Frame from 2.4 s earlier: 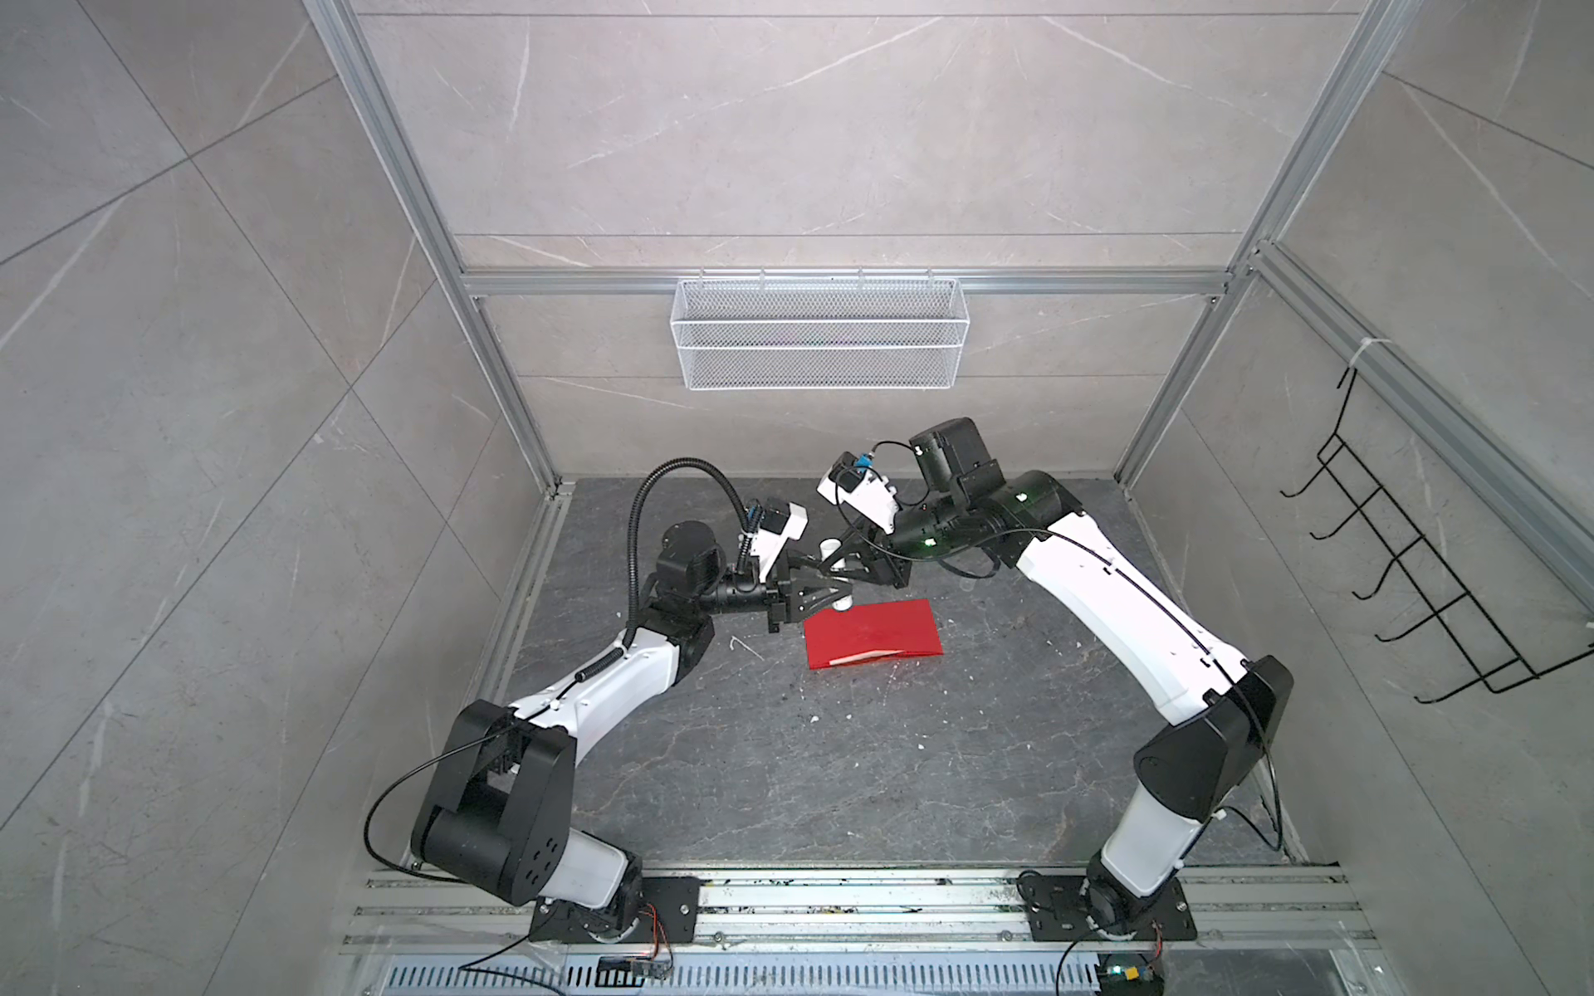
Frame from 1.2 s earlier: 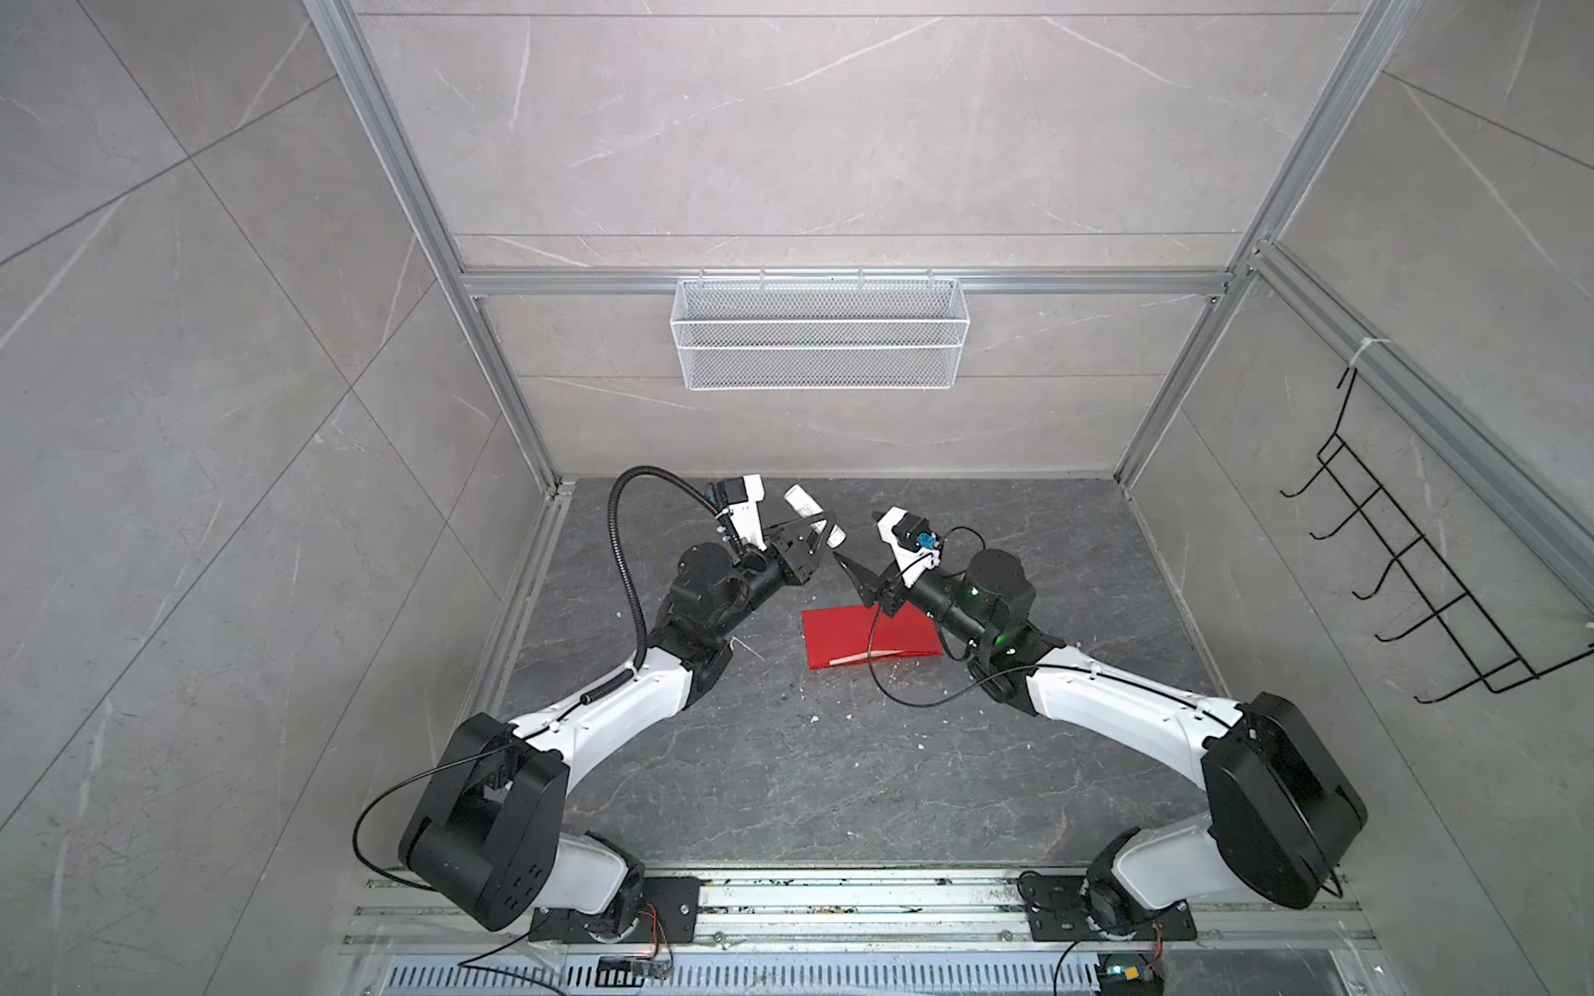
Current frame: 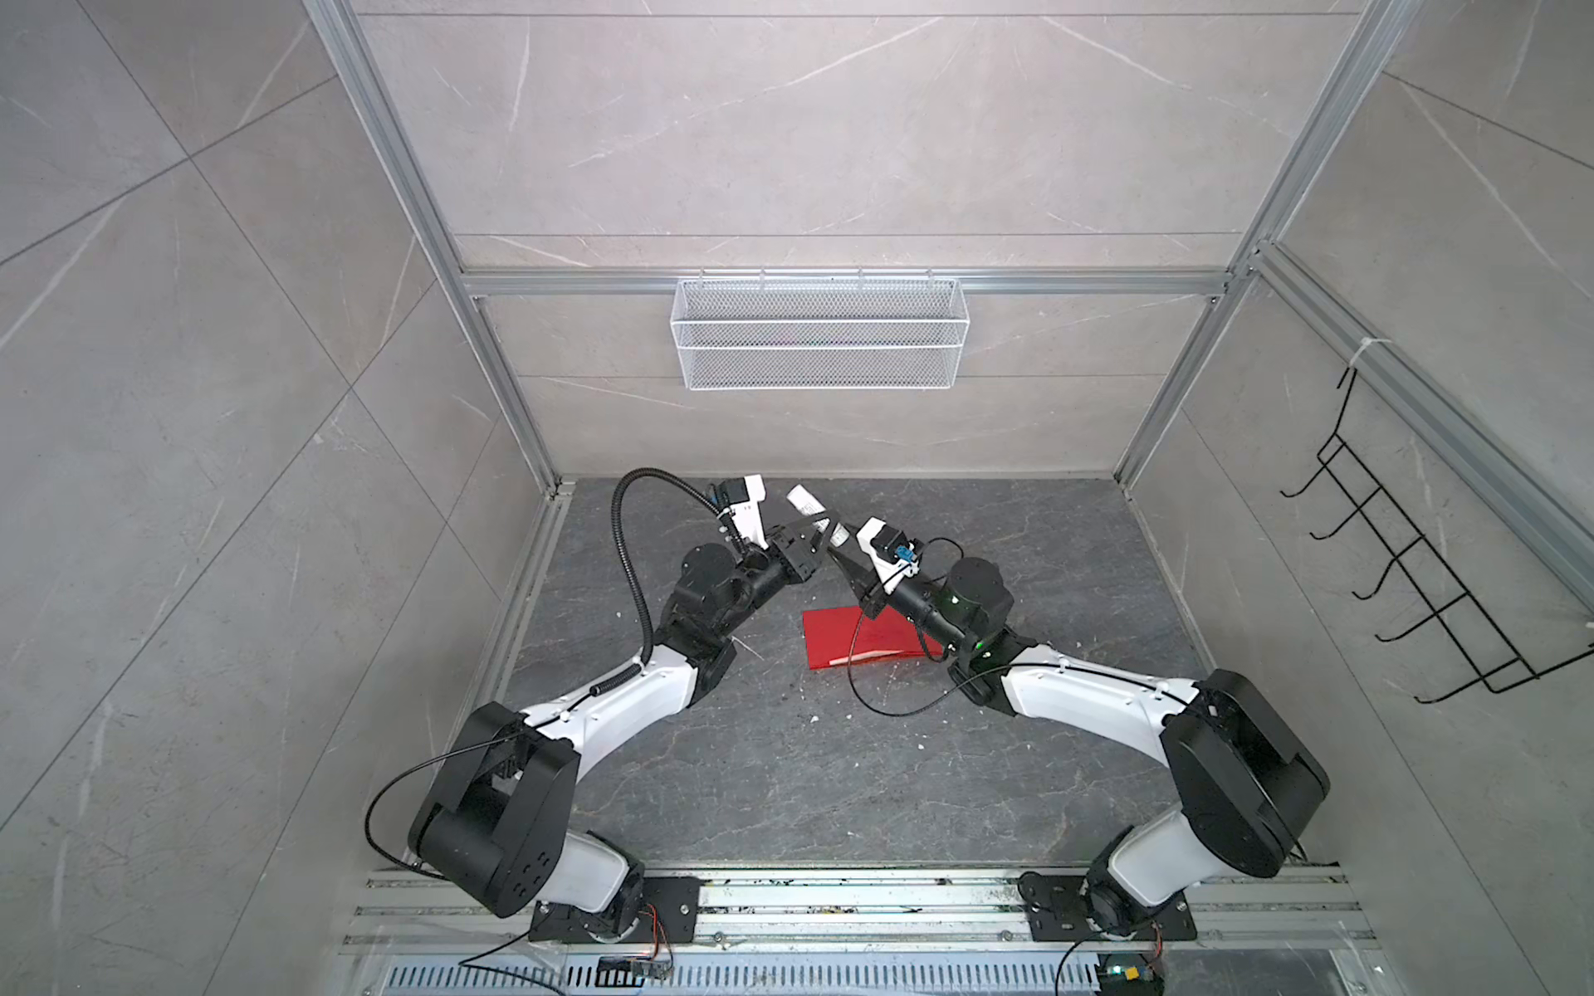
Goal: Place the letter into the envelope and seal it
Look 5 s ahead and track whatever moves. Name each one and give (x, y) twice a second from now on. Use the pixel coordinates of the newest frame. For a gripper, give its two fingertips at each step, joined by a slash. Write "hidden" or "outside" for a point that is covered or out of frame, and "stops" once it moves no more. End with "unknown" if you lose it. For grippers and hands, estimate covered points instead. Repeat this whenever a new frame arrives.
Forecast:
robot's right gripper: (826, 546)/(844, 527) (830, 539)/(841, 527) (833, 525)/(839, 515) (840, 526)/(841, 518) (852, 540)/(884, 510) (842, 543)/(869, 519) (835, 535)/(854, 516) (836, 533)/(848, 521) (842, 508)/(844, 501) (857, 508)/(861, 493) (846, 544)/(883, 504)

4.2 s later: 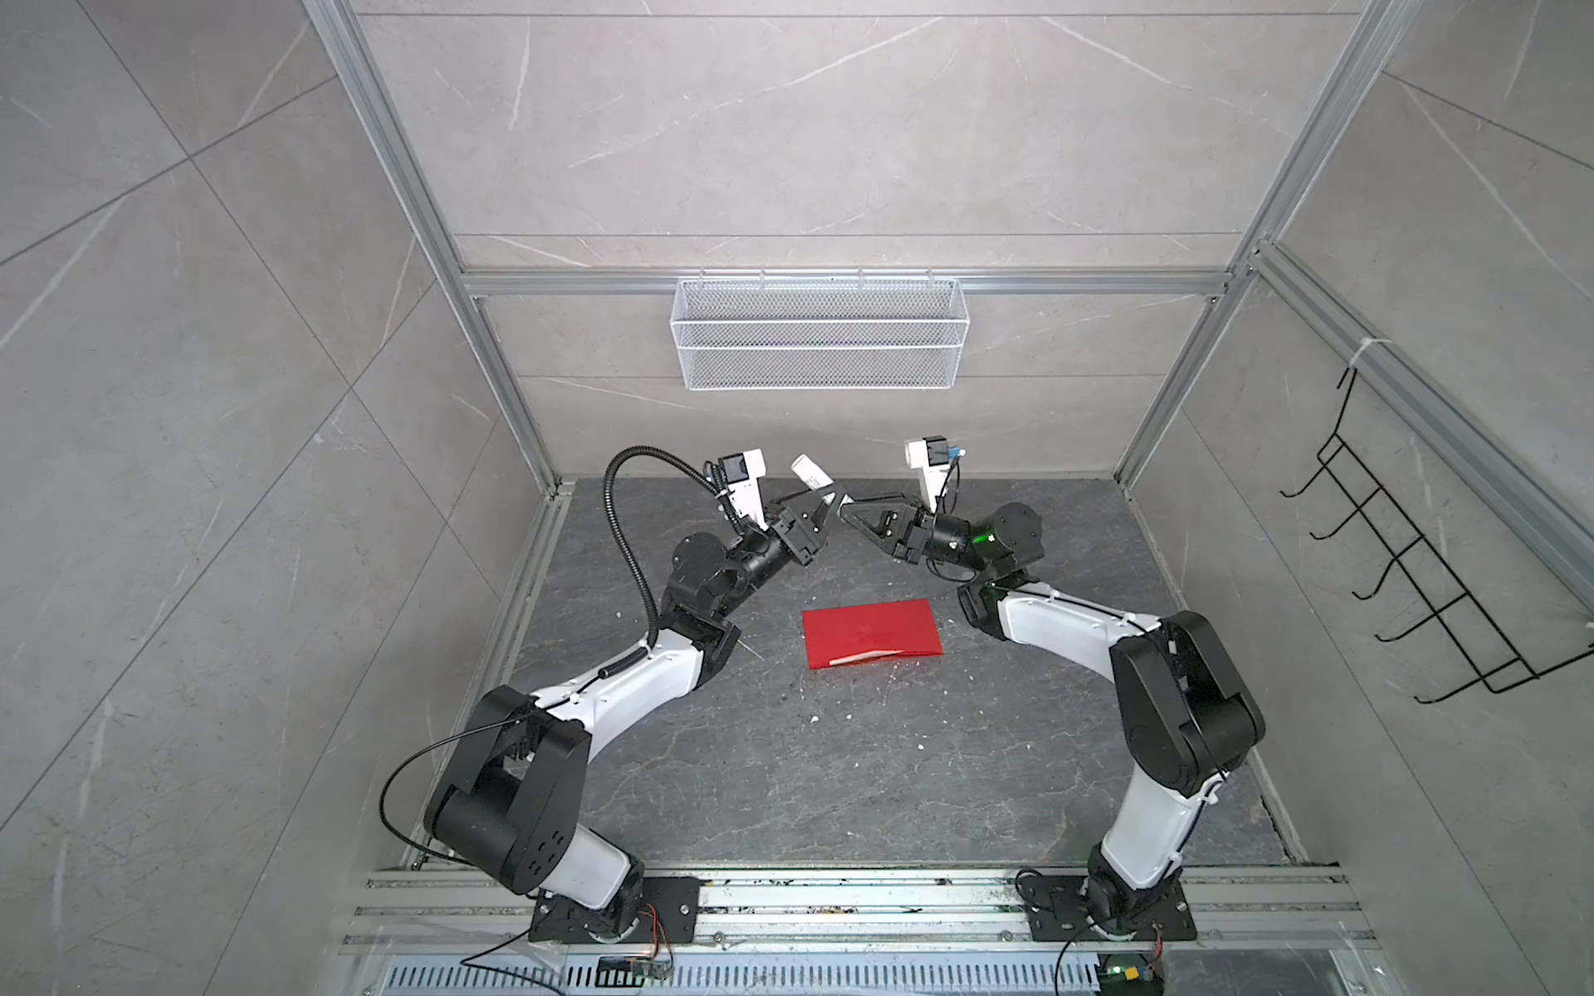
robot's right gripper: (843, 506)/(841, 503) (873, 516)/(901, 483) (844, 542)/(876, 509) (846, 528)/(870, 506) (846, 525)/(861, 511) (846, 522)/(857, 511) (848, 511)/(848, 506) (847, 541)/(873, 499) (851, 537)/(875, 513) (847, 529)/(864, 513) (848, 524)/(860, 512)

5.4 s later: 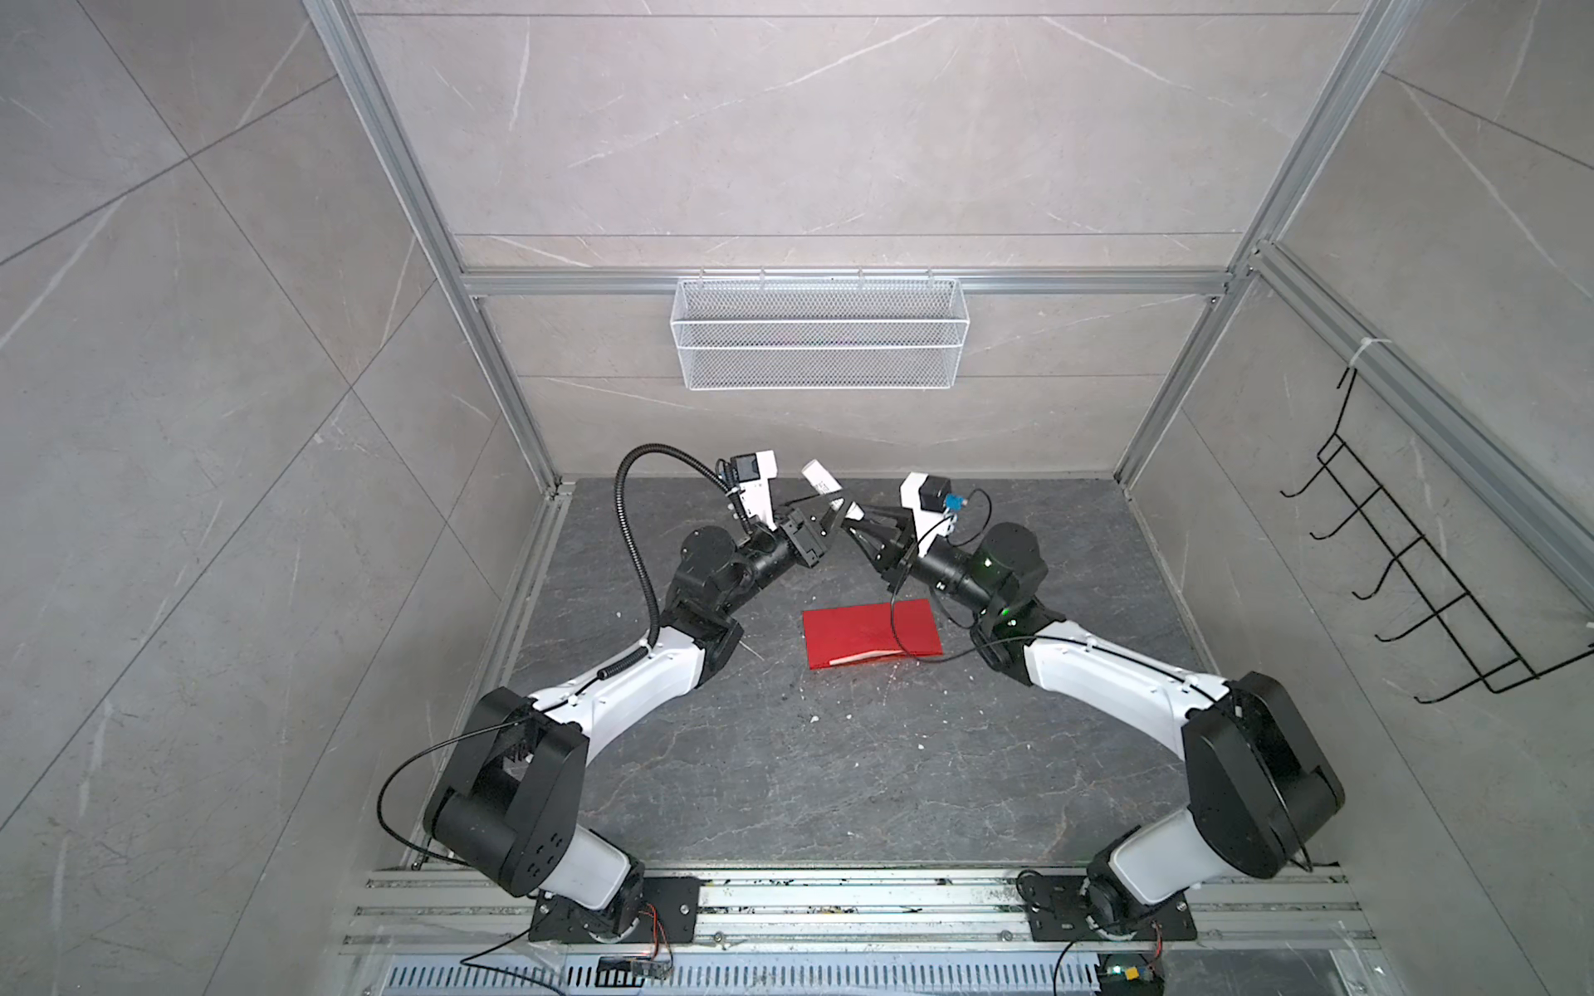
robot's right gripper: (845, 517)/(853, 507) (846, 515)/(846, 509) (857, 542)/(888, 508) (848, 534)/(874, 510) (846, 522)/(858, 510) (845, 514)/(853, 503) (846, 508)/(845, 504) (871, 523)/(899, 487) (845, 544)/(873, 514) (843, 528)/(863, 509) (844, 523)/(856, 512)

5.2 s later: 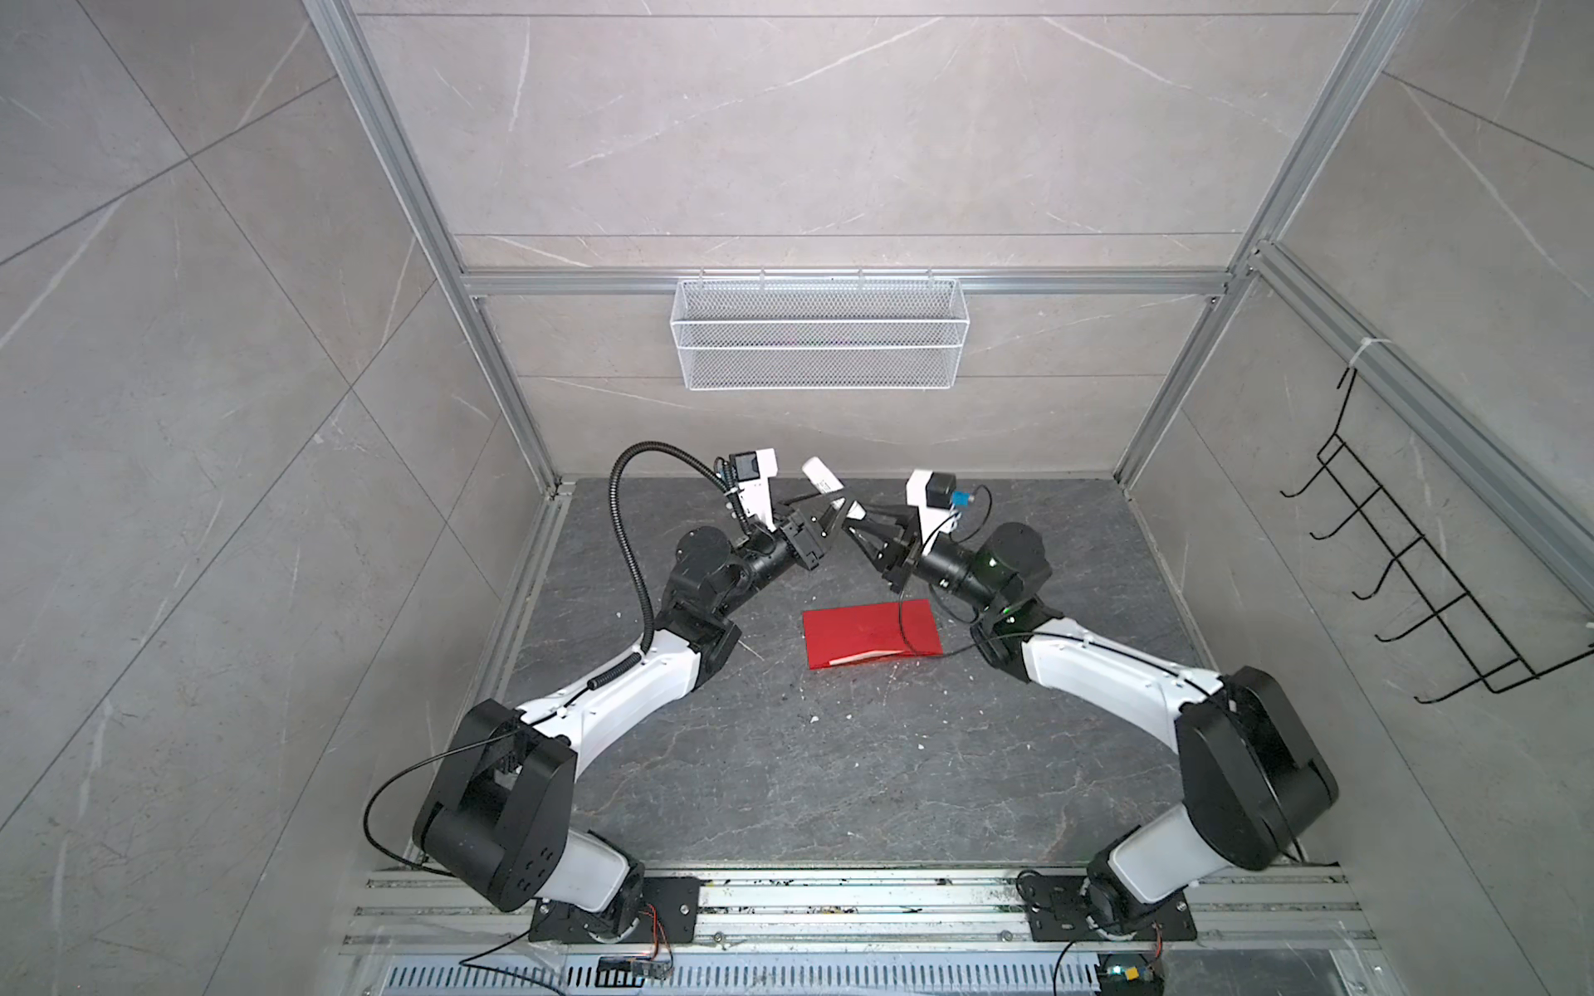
robot's right gripper: (845, 515)/(851, 505) (850, 516)/(850, 507) (856, 542)/(890, 504) (848, 535)/(874, 511) (847, 523)/(861, 511) (848, 517)/(857, 506) (846, 506)/(844, 501) (860, 534)/(897, 492) (849, 533)/(876, 507) (848, 521)/(861, 509) (851, 510)/(855, 500)

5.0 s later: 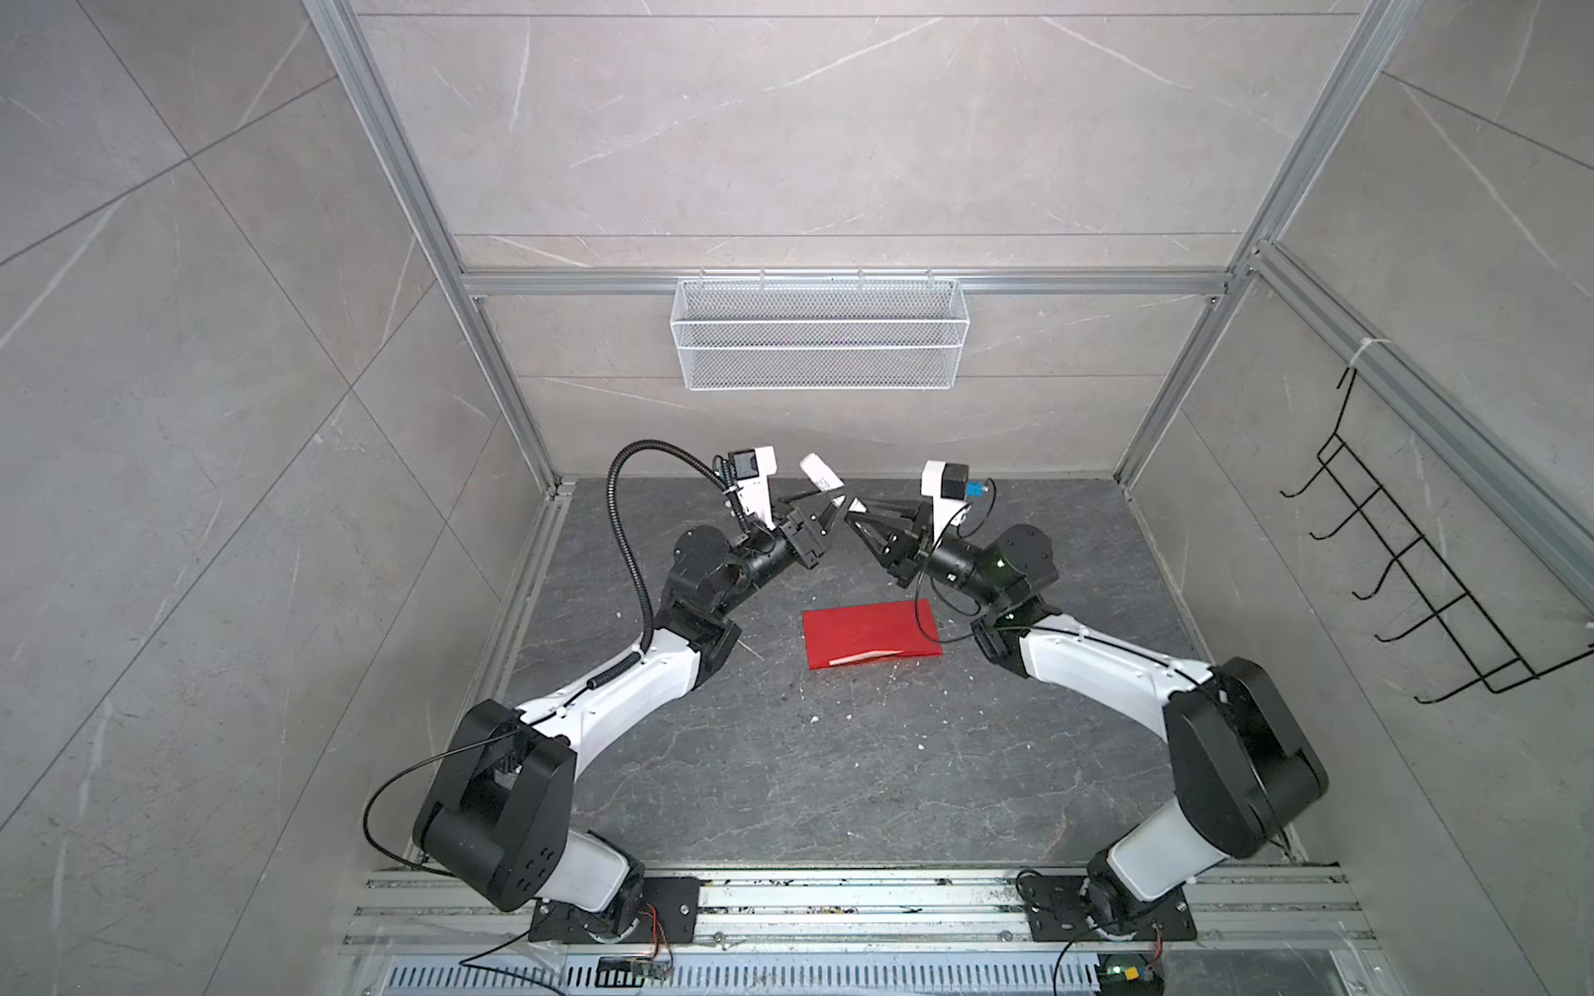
white glue stick: (832, 486) (837, 491) (841, 488) (846, 486) (845, 485) (842, 482) (851, 482) (877, 486) (887, 522) (878, 580) (872, 589)
robot's left gripper: (847, 490)/(854, 492) (849, 492)/(856, 494) (853, 484)/(858, 482) (860, 488)/(864, 485) (862, 490)/(866, 486) (859, 488)/(863, 484) (859, 490)/(864, 486) (836, 502)/(867, 513) (831, 515)/(861, 582) (856, 543)/(862, 598) (860, 571)/(860, 592)
robot's right gripper: (851, 510)/(855, 500) (868, 505)/(873, 487) (880, 524)/(914, 488) (853, 526)/(883, 496) (844, 513)/(869, 489) (844, 499)/(860, 486) (846, 500)/(860, 488) (880, 502)/(894, 490) (895, 534)/(906, 521) (889, 590)/(897, 579) (881, 596)/(888, 585)

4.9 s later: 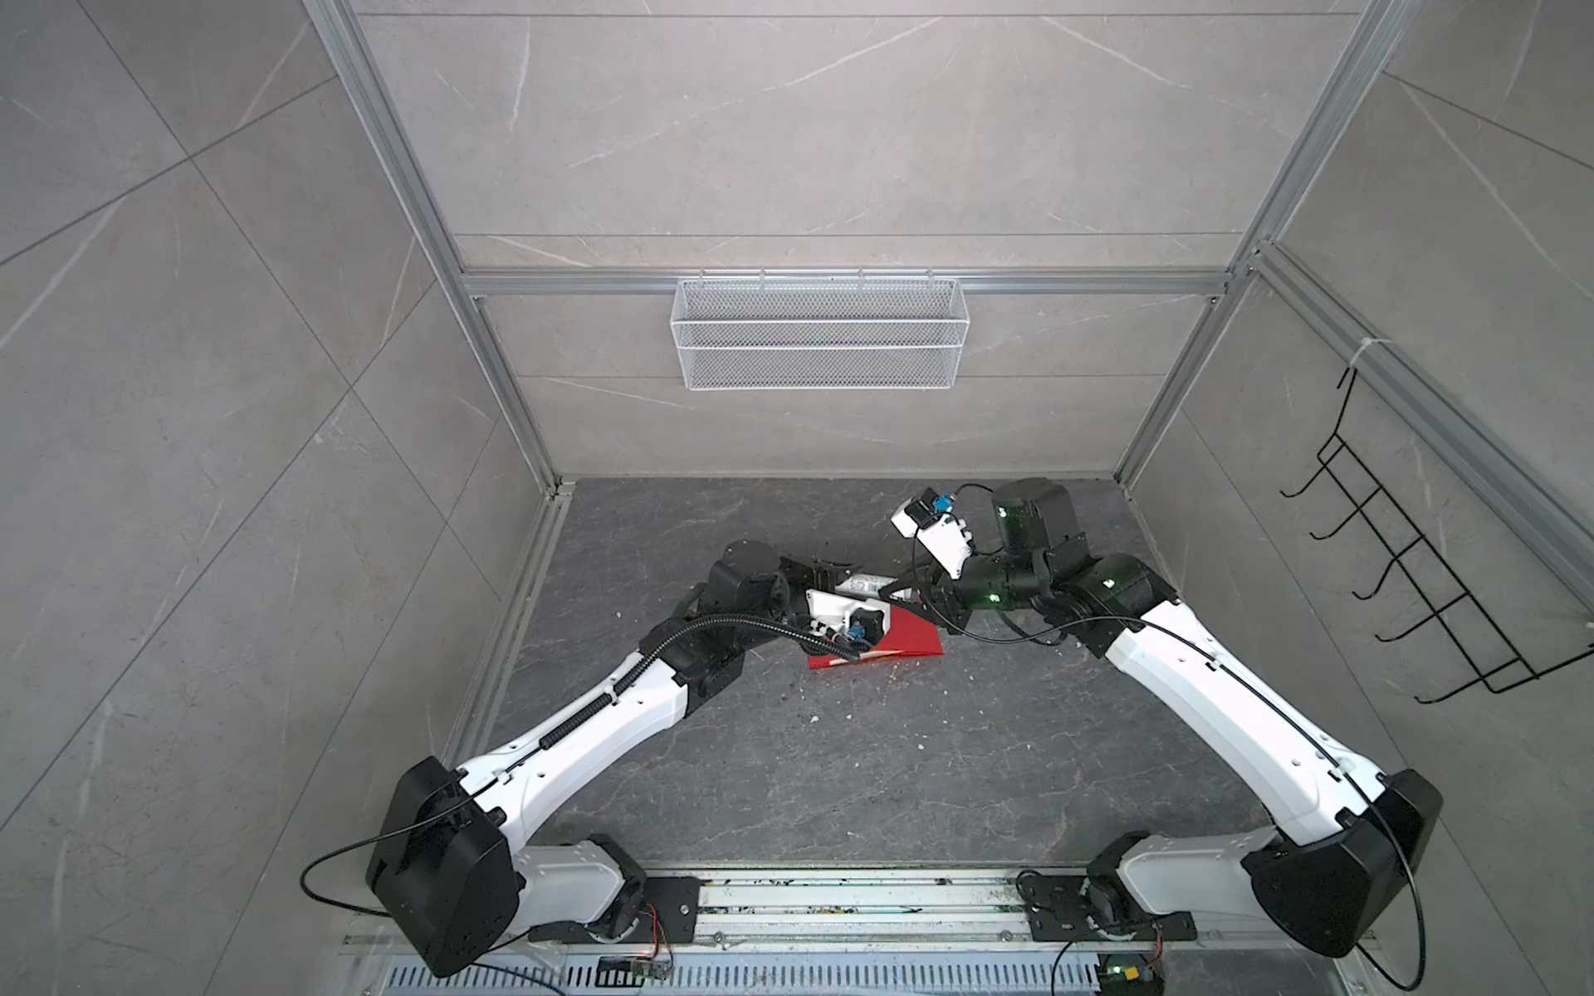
white glue stick: (872, 588) (872, 594) (872, 601) (872, 610) (872, 612) (869, 603) (904, 579) (948, 575) (966, 575) stops
robot's left gripper: (860, 566)/(861, 596) (859, 572)/(859, 588) (859, 587)/(860, 604) (861, 602)/(862, 619) (862, 602)/(863, 619) (863, 601)/(864, 619) (808, 561)/(841, 612) (803, 561)/(843, 601) (876, 617)/(891, 661) (882, 645)/(889, 667) (892, 664)/(892, 665)
robot's right gripper: (882, 593)/(889, 581) (875, 603)/(889, 579) (887, 622)/(899, 584) (880, 623)/(887, 588) (868, 627)/(871, 601) (866, 615)/(869, 598) (897, 573)/(909, 564) (940, 569)/(954, 565) (960, 567)/(974, 565) stops

